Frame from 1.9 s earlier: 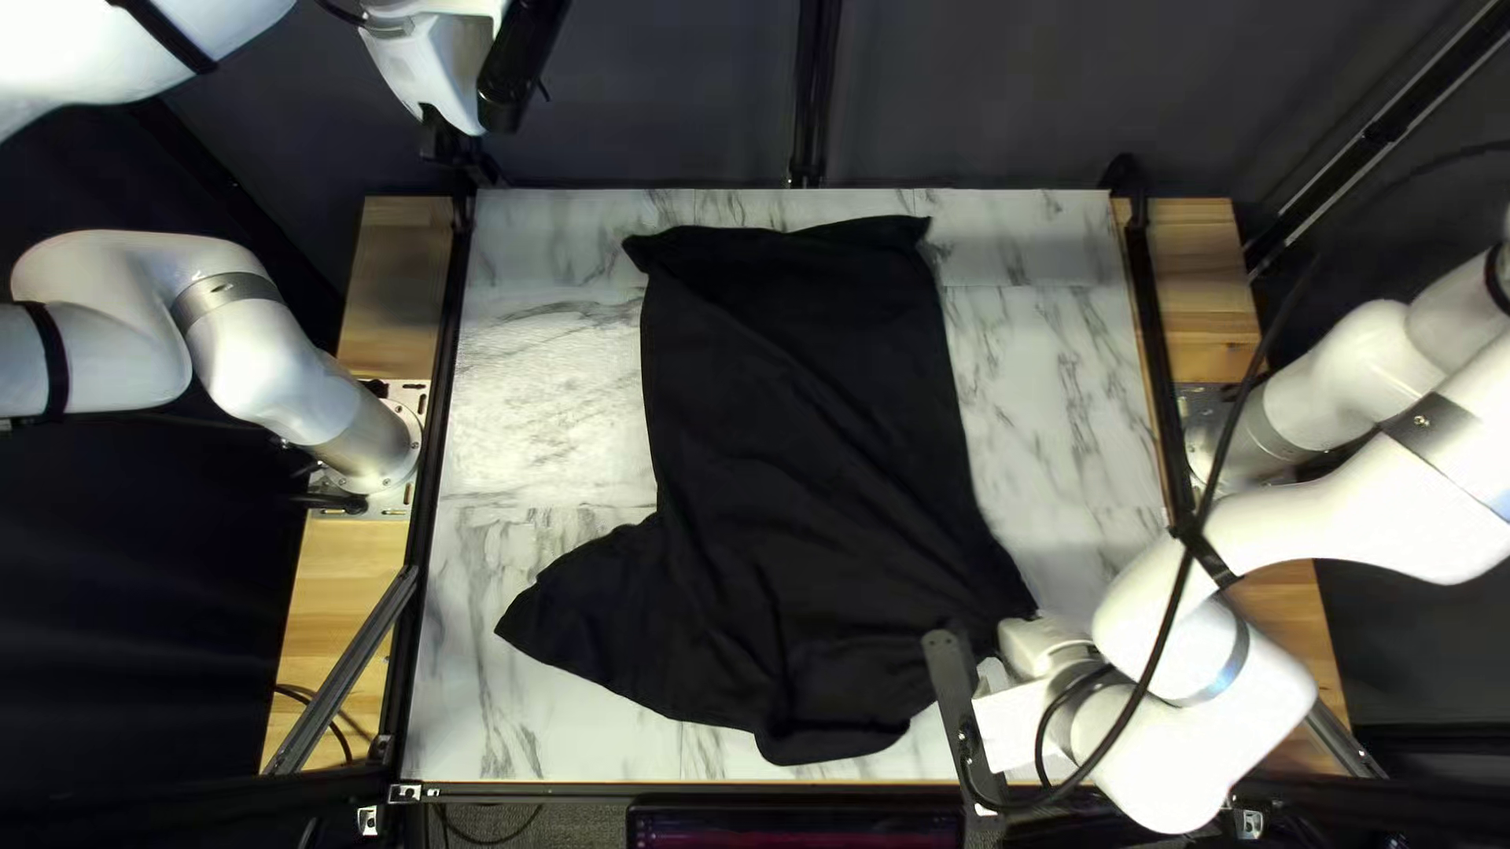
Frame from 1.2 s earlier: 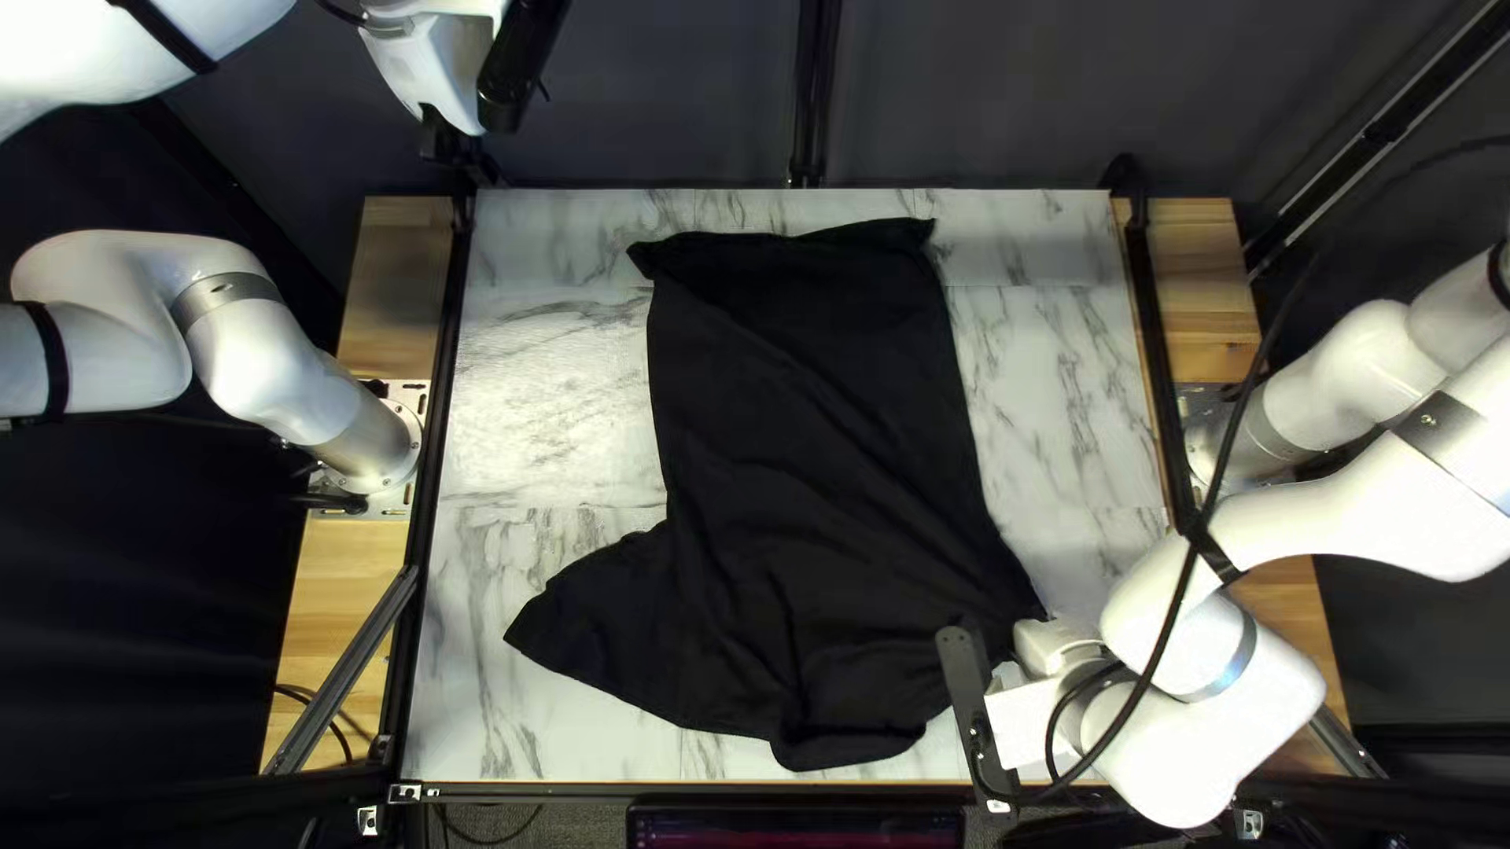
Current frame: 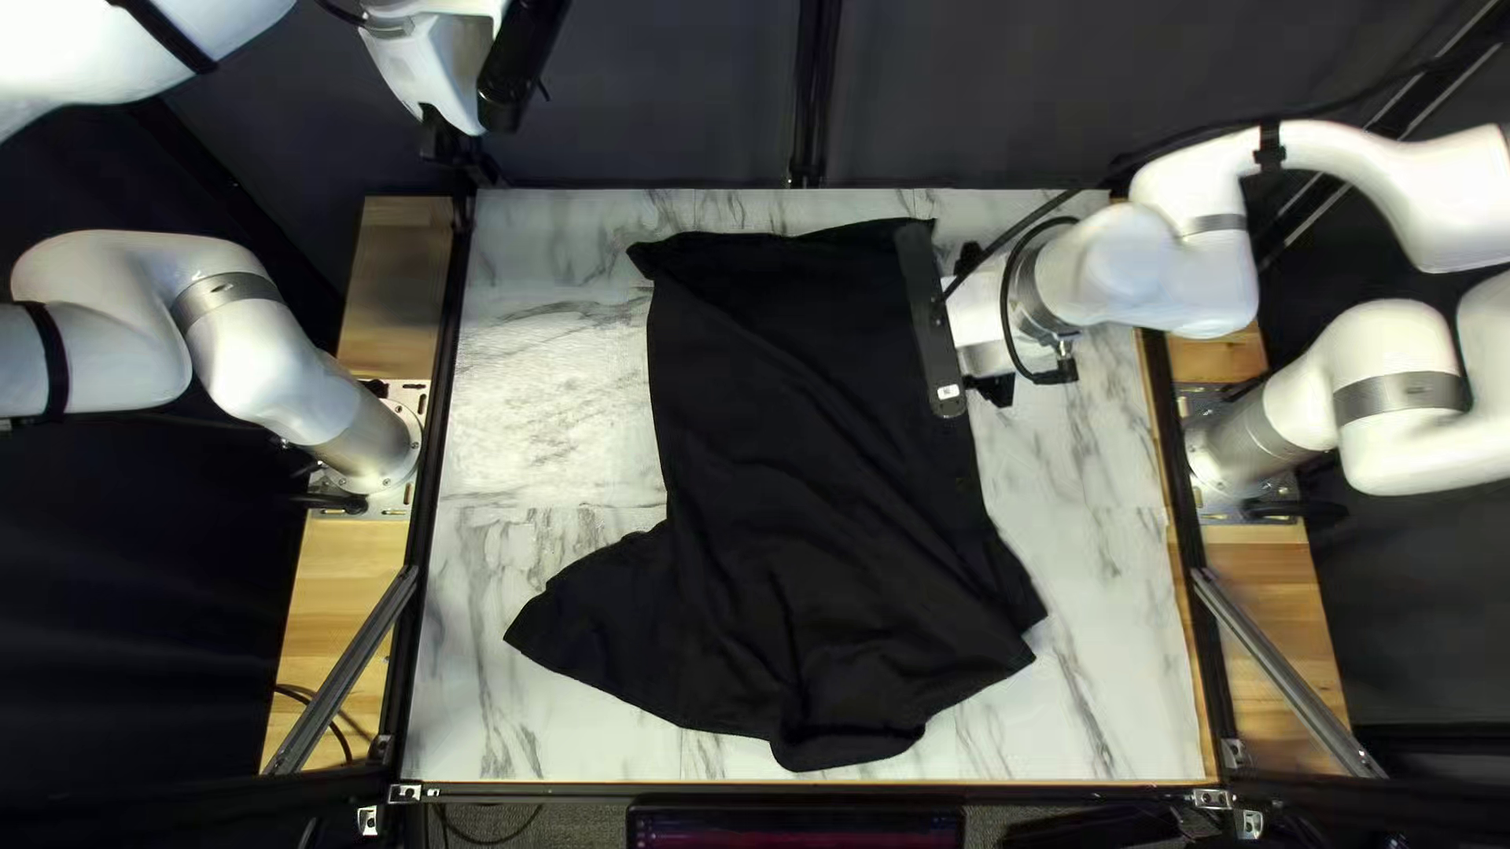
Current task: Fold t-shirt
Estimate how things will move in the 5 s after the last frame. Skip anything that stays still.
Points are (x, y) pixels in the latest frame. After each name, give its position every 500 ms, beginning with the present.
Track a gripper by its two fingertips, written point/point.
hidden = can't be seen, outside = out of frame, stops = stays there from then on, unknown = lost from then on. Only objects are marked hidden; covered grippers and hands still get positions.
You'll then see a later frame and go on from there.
right gripper: (970, 401)/(951, 335) (967, 351)/(944, 292) (967, 316)/(944, 257) (950, 299)/(932, 242) (932, 283)/(920, 226) (884, 297)/(898, 242) (847, 292)/(878, 248) (844, 289)/(875, 244) (839, 282)/(871, 239) (830, 264)/(868, 227) (830, 236)/(878, 212)

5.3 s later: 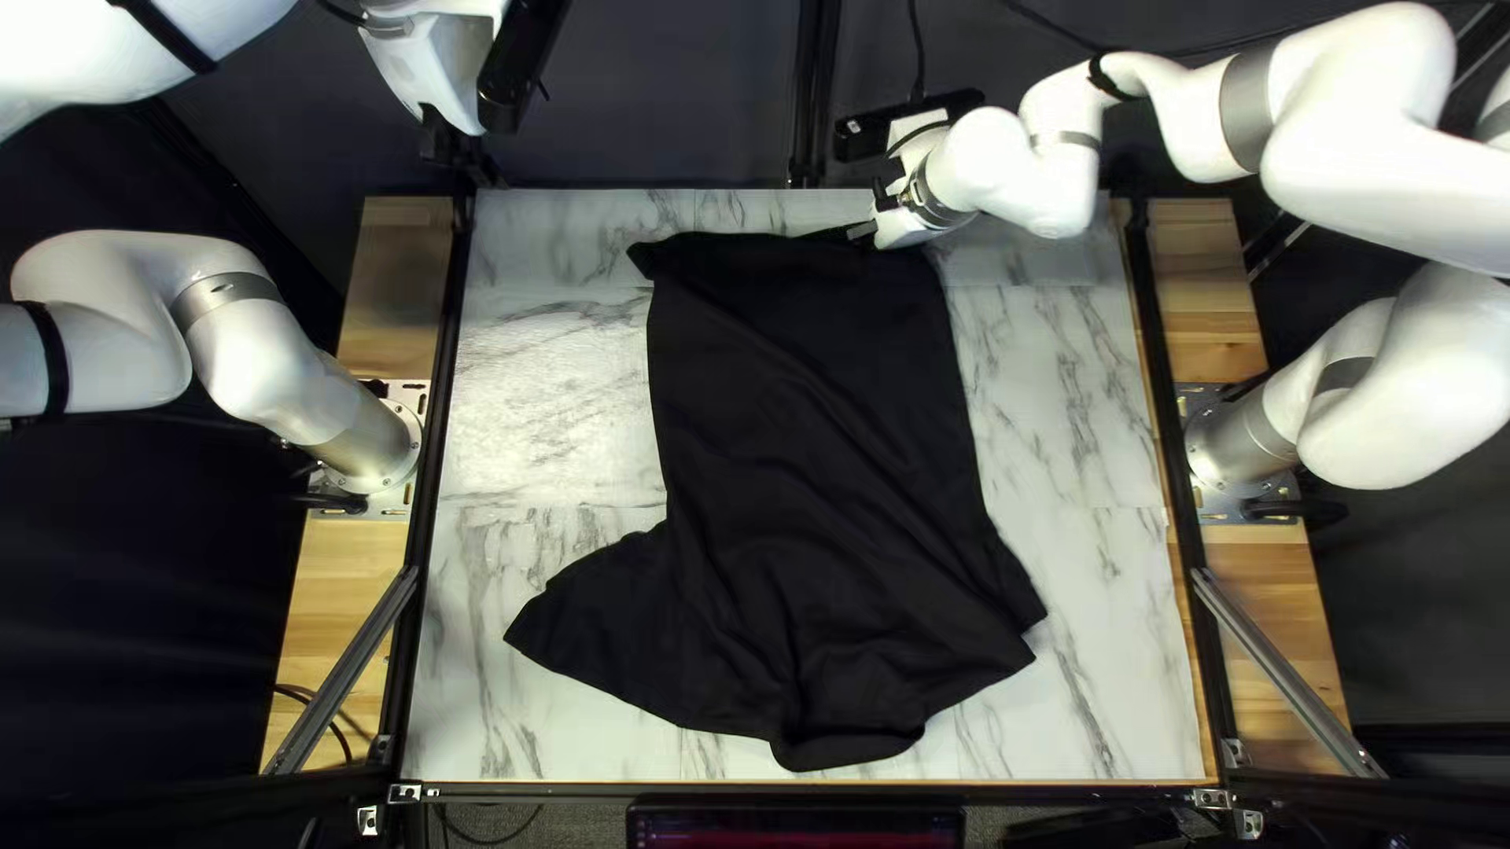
right gripper: (847, 236)/(899, 217) (847, 235)/(899, 217) (855, 226)/(907, 213) (855, 220)/(905, 208) (874, 221)/(896, 215) (891, 218)/(901, 215) (894, 217)/(901, 215) (890, 217)/(897, 215) (885, 217)/(892, 215) (890, 217)/(898, 215) (915, 209)/(923, 207)

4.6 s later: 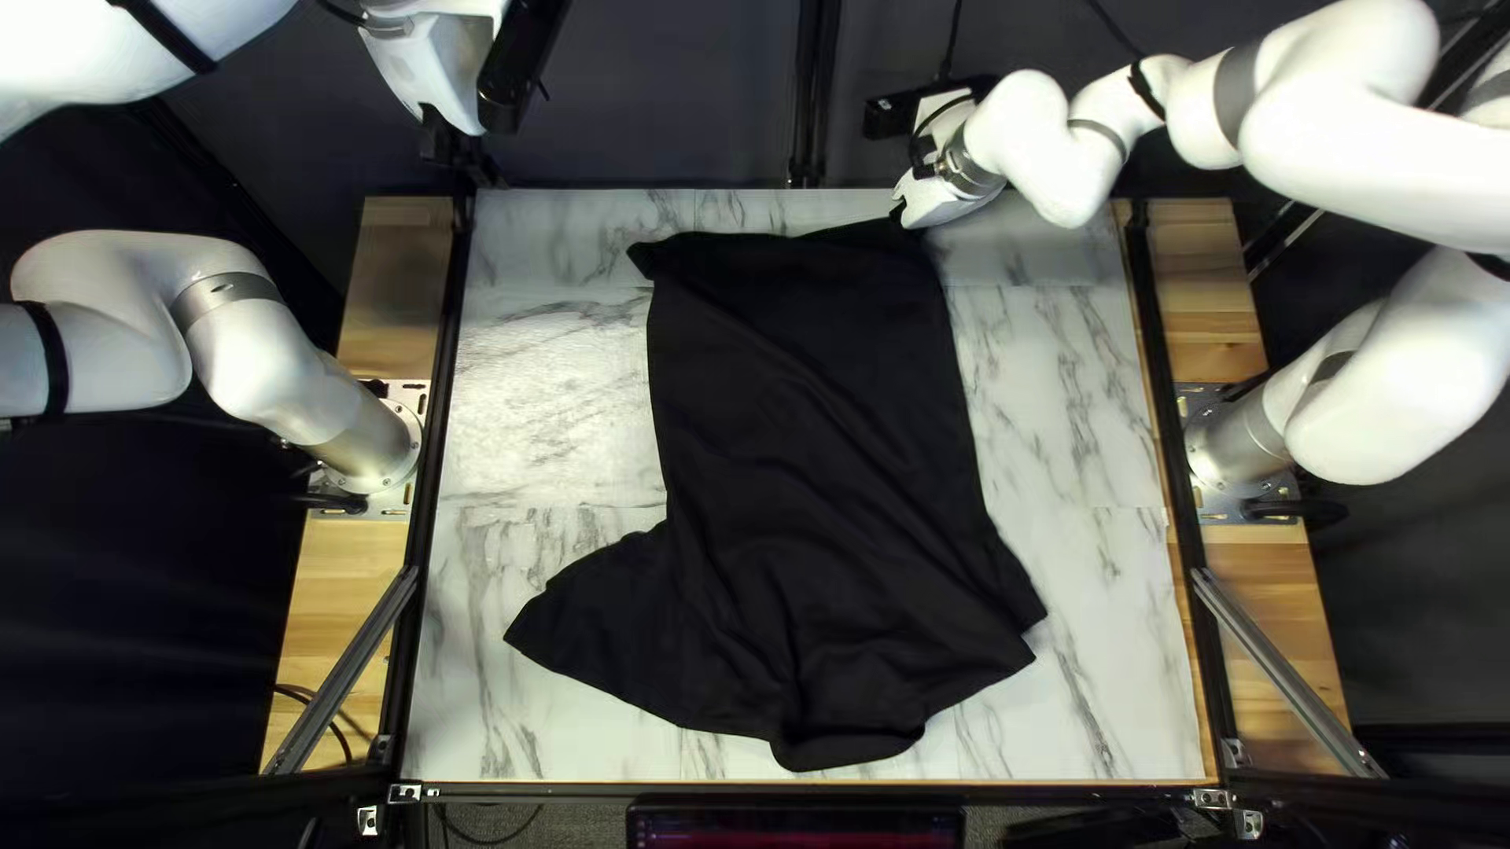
right gripper: (892, 217)/(899, 215) (920, 207)/(927, 205) (918, 201)/(925, 199) (916, 196)/(923, 193) (925, 191)/(932, 189) (939, 177)/(946, 177) (930, 189)/(970, 186) (931, 293)/(991, 289) (936, 398)/(998, 390) (941, 429)/(1005, 420) (941, 429)/(1005, 420)

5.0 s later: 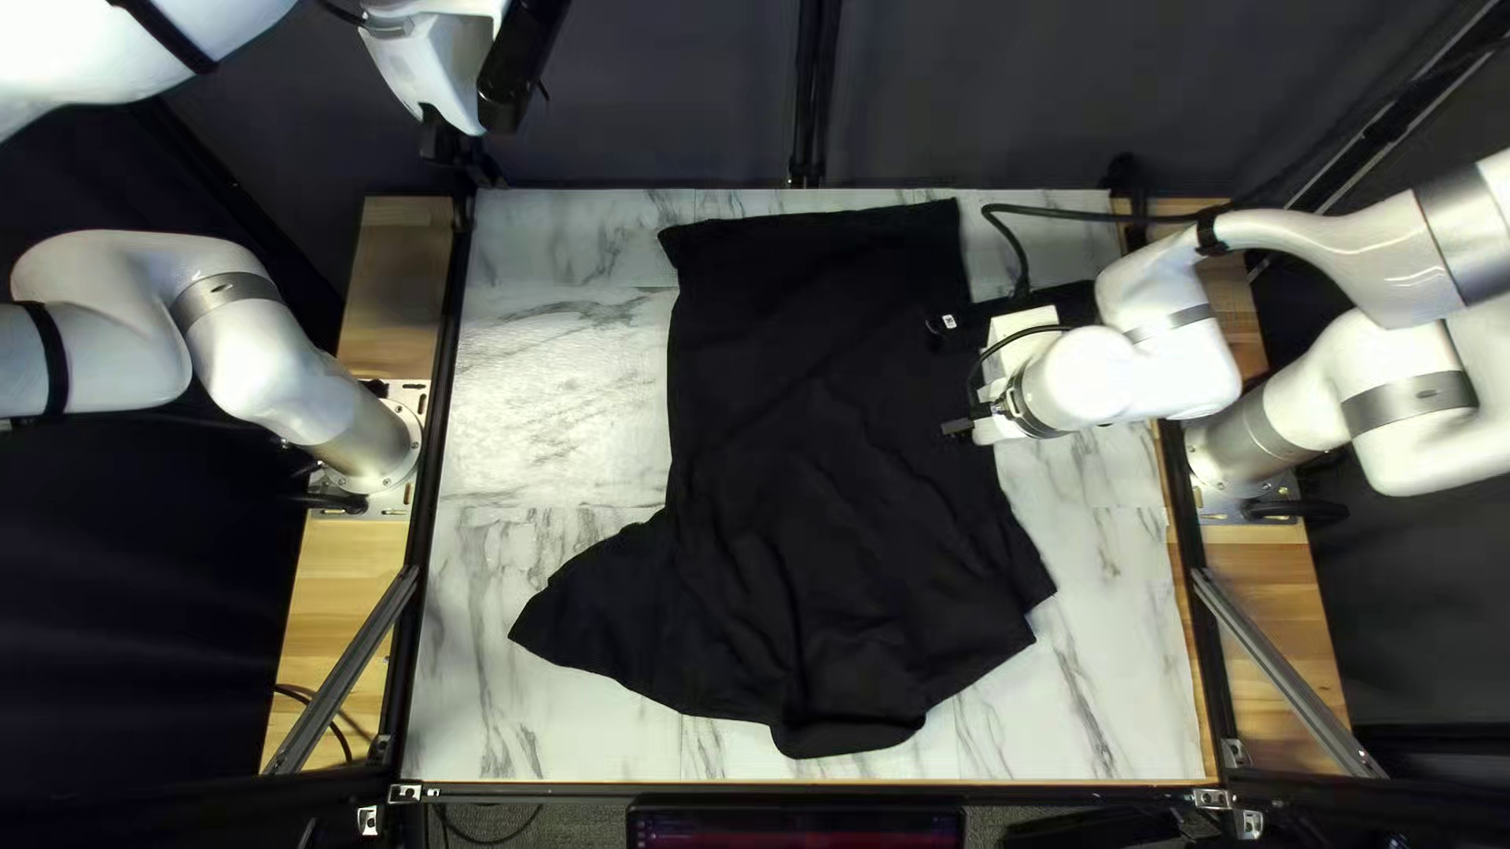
right gripper: (941, 429)/(1005, 420) (990, 487)/(1043, 461) (1020, 524)/(1052, 478) (1051, 560)/(1061, 496) (1052, 595)/(1067, 524) (1051, 609)/(1075, 540) (1051, 612)/(1079, 545) (1040, 605)/(1062, 554) (1038, 594)/(1045, 579) (1056, 589)/(1061, 579) (1092, 566)/(1097, 557)

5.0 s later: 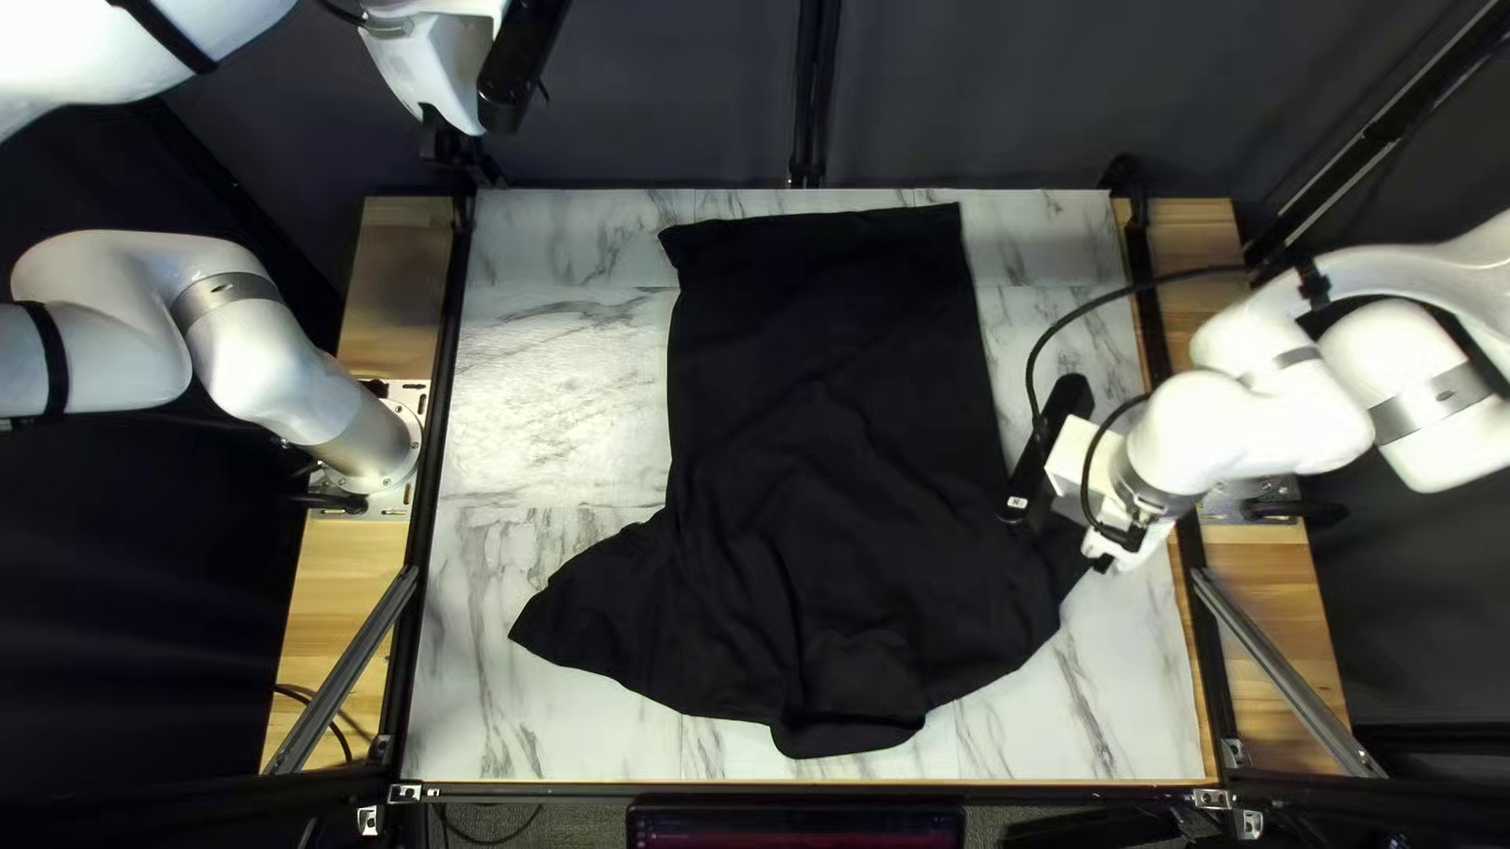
black t-shirt: (819, 491) (814, 491) (807, 488) (797, 487) stops
right gripper: (1092, 566)/(1097, 557) (1056, 539)/(1061, 529) (998, 538)/(1003, 528) (919, 503)/(926, 496) (903, 530)/(925, 496) (969, 606)/(1003, 543) (973, 632)/(1004, 566) (920, 624)/(951, 560) (877, 669)/(908, 605) (903, 678)/(934, 610) (935, 611)/(966, 547)

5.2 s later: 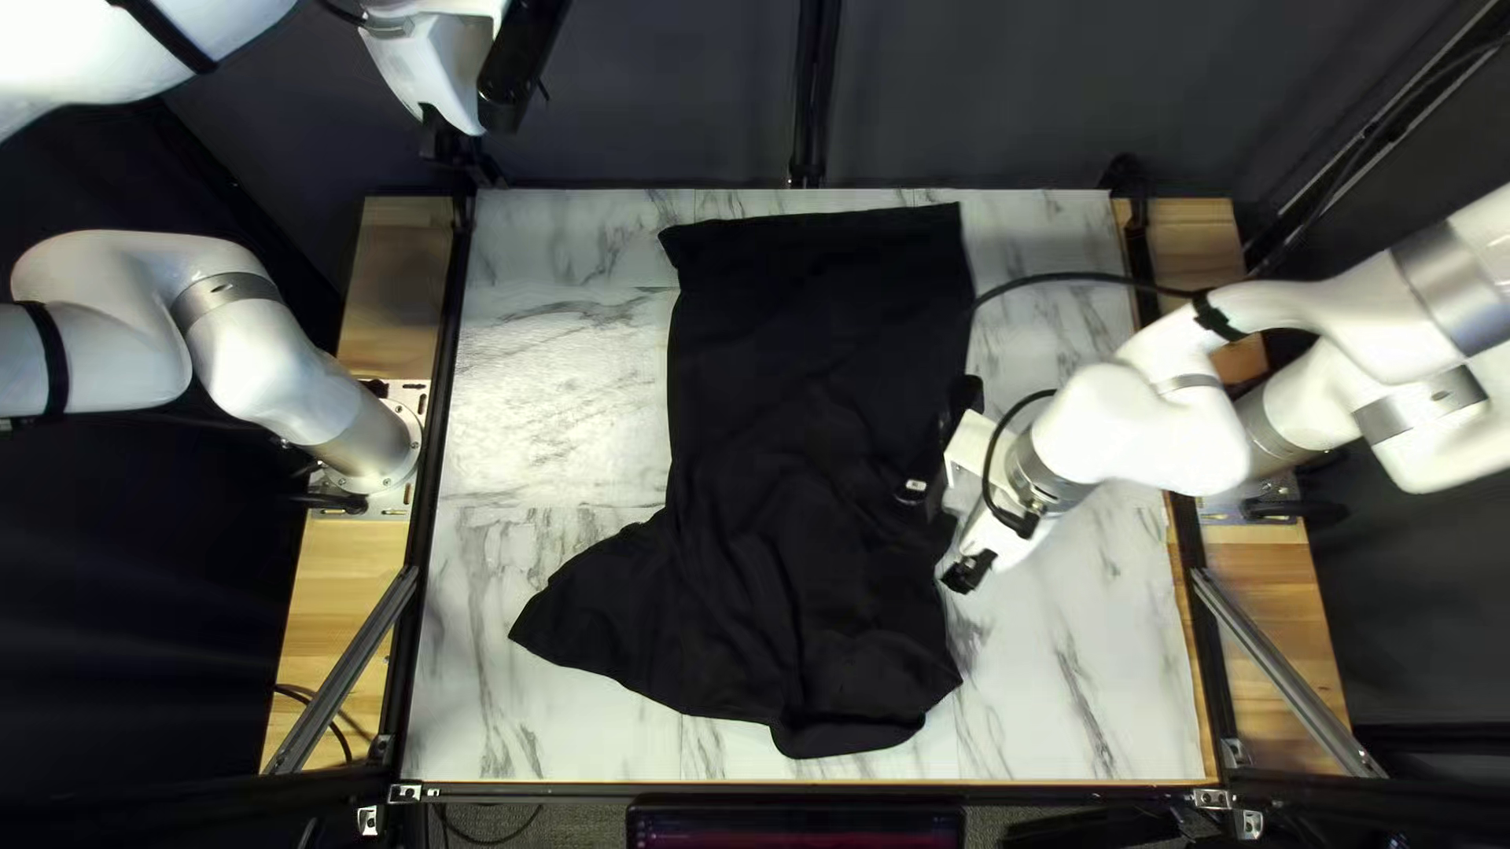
right gripper: (948, 585)/(979, 521) (929, 569)/(960, 507) (925, 578)/(954, 518) (916, 603)/(944, 544) (917, 594)/(945, 537) (912, 568)/(941, 511) (897, 548)/(928, 490) (878, 517)/(909, 460) (857, 495)/(887, 439) (859, 493)/(889, 437) (927, 552)/(958, 491)

